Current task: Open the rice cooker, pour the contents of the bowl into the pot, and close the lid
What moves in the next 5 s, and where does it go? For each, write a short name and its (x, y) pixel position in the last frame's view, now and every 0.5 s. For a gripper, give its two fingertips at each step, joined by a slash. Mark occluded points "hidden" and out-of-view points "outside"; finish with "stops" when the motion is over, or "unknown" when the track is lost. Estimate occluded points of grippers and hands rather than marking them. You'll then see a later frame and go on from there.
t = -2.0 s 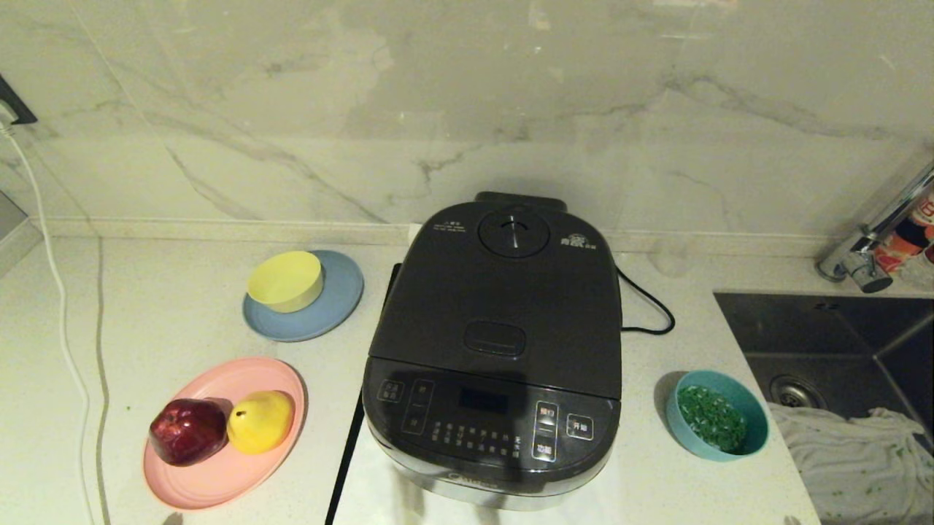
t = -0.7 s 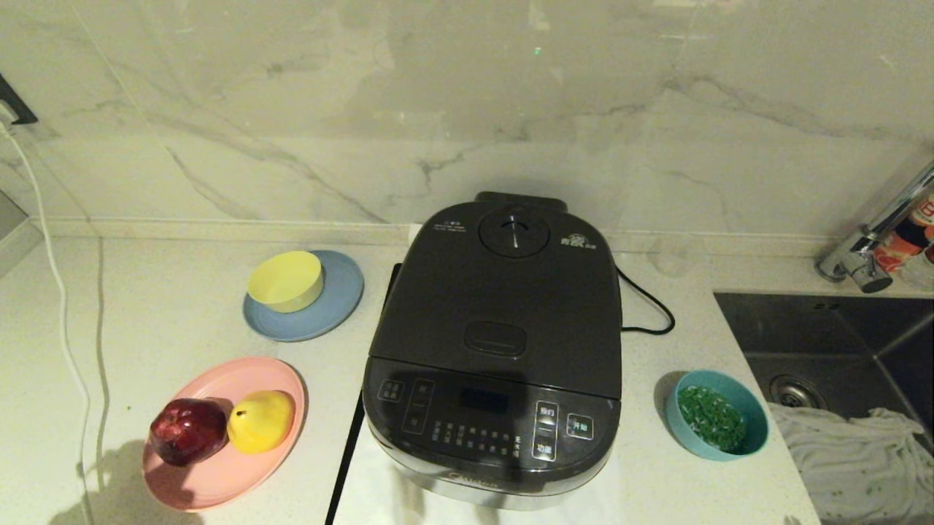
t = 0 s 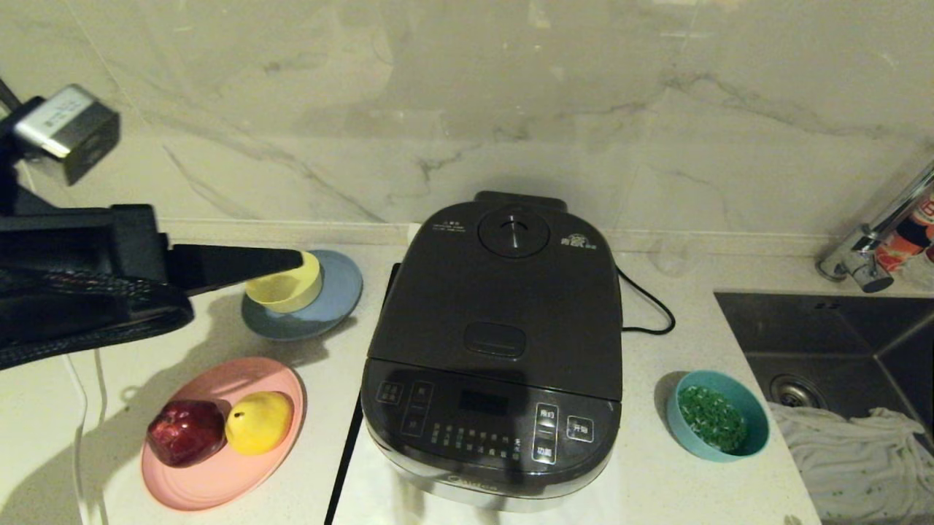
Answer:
black rice cooker lid: (502, 296) (502, 296) (502, 296) (502, 296) (503, 293) (508, 284) (512, 274) (522, 182) (527, 139) (528, 130) (528, 130)
robot's left gripper: (296, 256)/(297, 256) (421, 311)/(422, 311) (452, 335)/(453, 335) (479, 339)/(480, 339) (486, 333)/(487, 333) (488, 330)/(489, 330) (479, 298)/(480, 298) (409, 165)/(410, 164) (321, 156)/(322, 156) (413, 254)/(414, 254) (465, 167)/(466, 167)

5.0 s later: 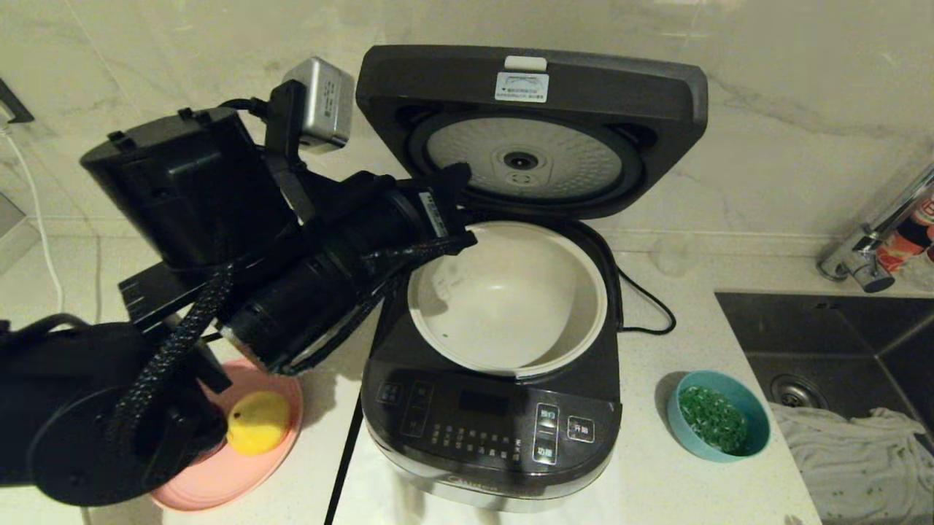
black rice cooker lid: (528, 130) (531, 117) (533, 110) (534, 103) stops
robot's left gripper: (465, 167)/(466, 167) (493, 129)/(494, 129) (509, 113)/(510, 113) (507, 98)/(509, 98) (504, 99)/(505, 99) (466, 119)/(467, 119) (272, 175)/(273, 175) outside outside outside outside

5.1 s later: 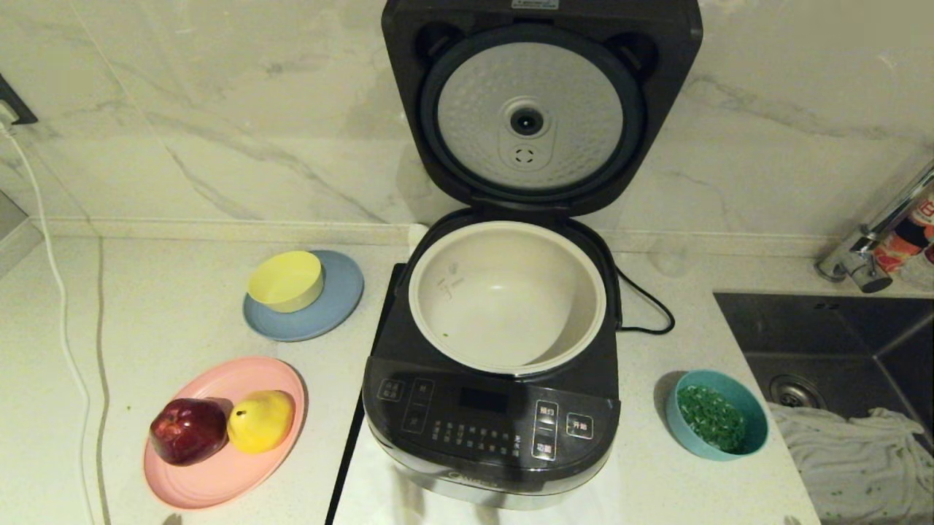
robot's right gripper: outside outside outside outside outside outside (922, 242)/(924, 242) (883, 245)/(884, 245) (864, 235)/(866, 235) (852, 230)/(854, 230) (849, 229)/(851, 229)

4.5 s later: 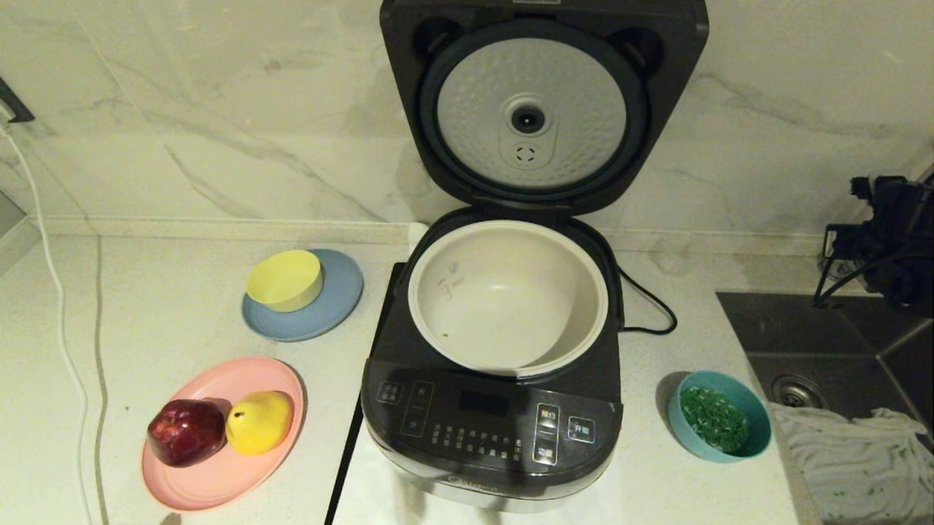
robot's right gripper: (853, 230)/(854, 230) (850, 229)/(851, 229) (849, 232)/(850, 232) (856, 238)/(858, 238) (861, 244)/(862, 244) (864, 255)/(866, 255) (869, 259)/(870, 259) (853, 258)/(855, 258) (775, 335)/(776, 335) (753, 384)/(794, 388) (746, 409)/(810, 417)

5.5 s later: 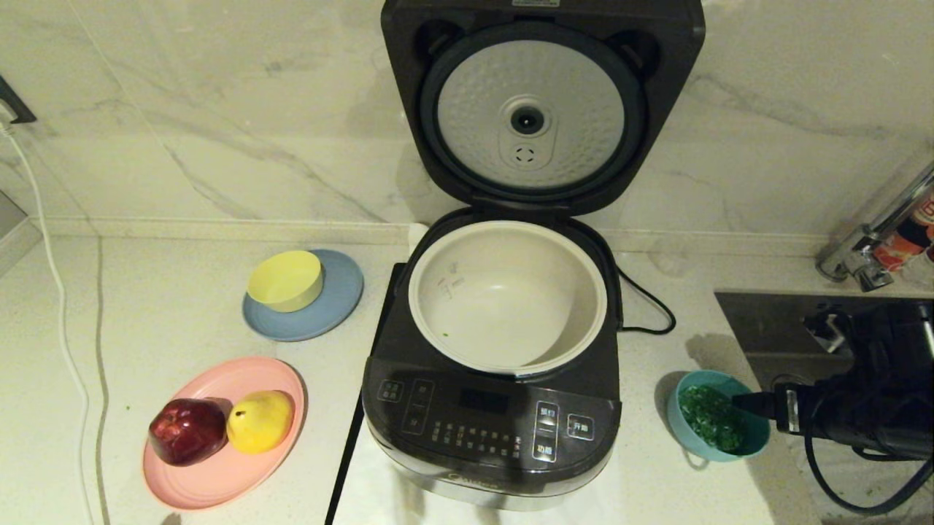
teal bowl: (717, 416) (717, 416) (718, 413) (721, 410) (732, 404) (753, 398) (823, 375) (911, 371) (930, 374) stops
chopped green herbs: (712, 417) (712, 417) (712, 415) (715, 412) (728, 407) (749, 401) (819, 376) (908, 371) (929, 373) stops
robot's right gripper: (732, 398)/(800, 409) (730, 382)/(800, 396) (726, 386)/(795, 401) (731, 395)/(790, 408) (759, 403)/(763, 404) (776, 400)/(779, 401) (848, 383)/(850, 384) outside outside outside outside

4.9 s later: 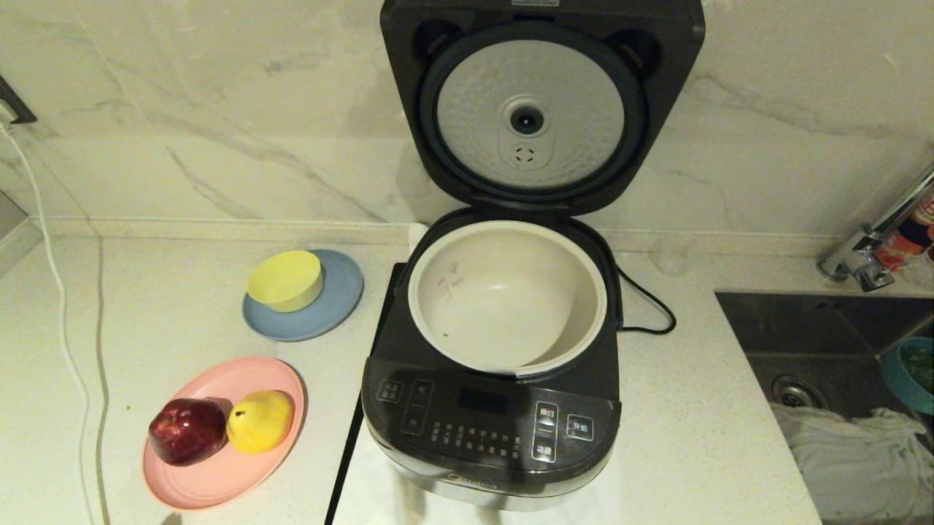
teal bowl: (933, 381) (886, 371) (817, 343) (764, 313) (690, 274) (601, 248) (545, 247) (519, 245) (516, 245) (517, 233) (509, 215)
chopped green herbs: (933, 376) (886, 367) (818, 340) (765, 313) (692, 276) (599, 254) (542, 251) (515, 250) (512, 254) (509, 248) (495, 269)
robot's right gripper: outside (905, 387)/(907, 389) (836, 351)/(839, 352) (782, 309)/(784, 310) (709, 267)/(711, 267) (625, 240)/(627, 240) (570, 238)/(573, 239) (544, 238)/(546, 238) (540, 241)/(543, 241) (557, 224)/(559, 224) (540, 207)/(543, 207)

